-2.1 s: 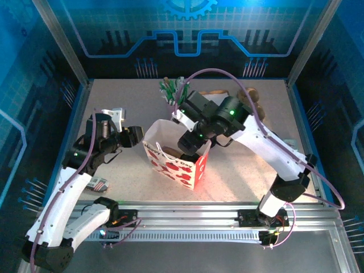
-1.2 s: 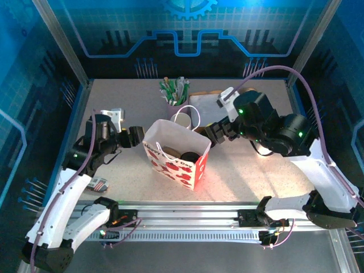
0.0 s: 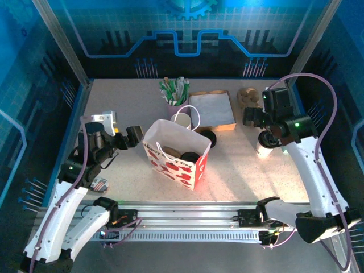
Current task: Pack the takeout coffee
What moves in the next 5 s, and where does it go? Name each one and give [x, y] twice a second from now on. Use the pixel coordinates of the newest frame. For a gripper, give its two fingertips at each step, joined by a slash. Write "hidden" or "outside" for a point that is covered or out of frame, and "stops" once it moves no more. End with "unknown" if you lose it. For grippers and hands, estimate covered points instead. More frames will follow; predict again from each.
white coffee cup with black lid: [266, 144] [266, 144] [266, 144] [266, 144] [266, 144] [266, 144] [266, 144] [266, 144] [265, 144] [263, 144] [258, 143]
robot's right gripper: [250, 115]/[275, 117] [258, 133]/[281, 140] [261, 134]/[283, 142] [261, 135]/[281, 142] [260, 136]/[280, 143] [259, 132]/[278, 139] [259, 133]/[278, 140] [260, 135]/[278, 141] [260, 135]/[276, 141] [261, 135]/[275, 140] [256, 136]/[270, 140]

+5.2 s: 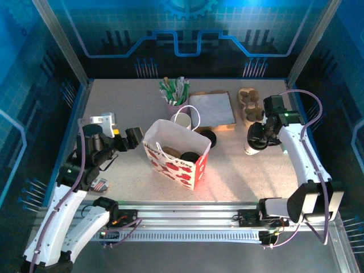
white coffee cup with black lid: [256, 142] [246, 134] [240, 123] [228, 117] [209, 121] [188, 128] [181, 134] [179, 136] [177, 138] [175, 140] [175, 141]
robot's left gripper: [119, 131]/[139, 129] [118, 130]/[138, 129] [118, 130]/[138, 128] [118, 130]/[138, 128] [119, 131]/[139, 129] [119, 135]/[137, 129] [131, 147]/[145, 137] [141, 145]/[152, 133] [145, 139]/[156, 127] [147, 133]/[158, 121] [147, 126]/[159, 115]
robot's right gripper: [252, 137]/[266, 140] [244, 131]/[258, 131] [242, 122]/[257, 120] [232, 119]/[247, 114] [210, 124]/[224, 115] [190, 133]/[202, 121] [181, 138]/[191, 127] [174, 143]/[184, 131] stops

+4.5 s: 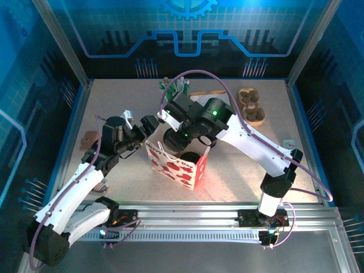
white coffee cup with black lid: [175, 140] [175, 141] [174, 142] [173, 144] [173, 146] [174, 146] [174, 147] stops
robot's left gripper: [147, 133]/[158, 121] [147, 127]/[159, 115] [131, 113]/[146, 104] [100, 115]/[121, 108] [99, 120]/[121, 113] stops
robot's right gripper: [172, 144]/[182, 132] [172, 143]/[182, 132] [170, 144]/[179, 133] [168, 145]/[177, 134] [168, 147]/[177, 137] [169, 148]/[178, 137] [170, 148]/[178, 137] [171, 150]/[179, 139] stops

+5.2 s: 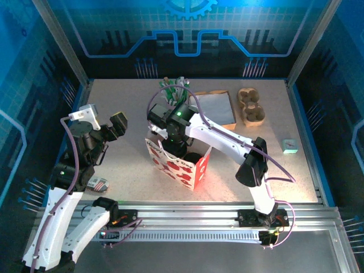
robot's left gripper: [97, 121]/[120, 114] [97, 121]/[120, 114] [97, 121]/[120, 114] [102, 120]/[124, 115] [116, 123]/[133, 120] [137, 132]/[150, 129] [152, 135]/[163, 135] [154, 138]/[161, 139] [158, 139]/[159, 139] [162, 143]/[162, 143] [162, 144]/[162, 144]

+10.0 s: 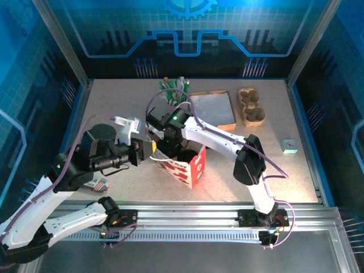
white coffee cup with black lid: [172, 150] [172, 150] [172, 150] [171, 151] [171, 151] [170, 151] [169, 149] [167, 147] stops
robot's right gripper: [166, 152]/[174, 143] [166, 152]/[174, 143] [166, 153]/[175, 142] [166, 155]/[177, 142] [166, 157]/[180, 141] [166, 157]/[179, 141] [164, 157]/[178, 141] [163, 154]/[177, 138] [162, 151]/[176, 134] stops

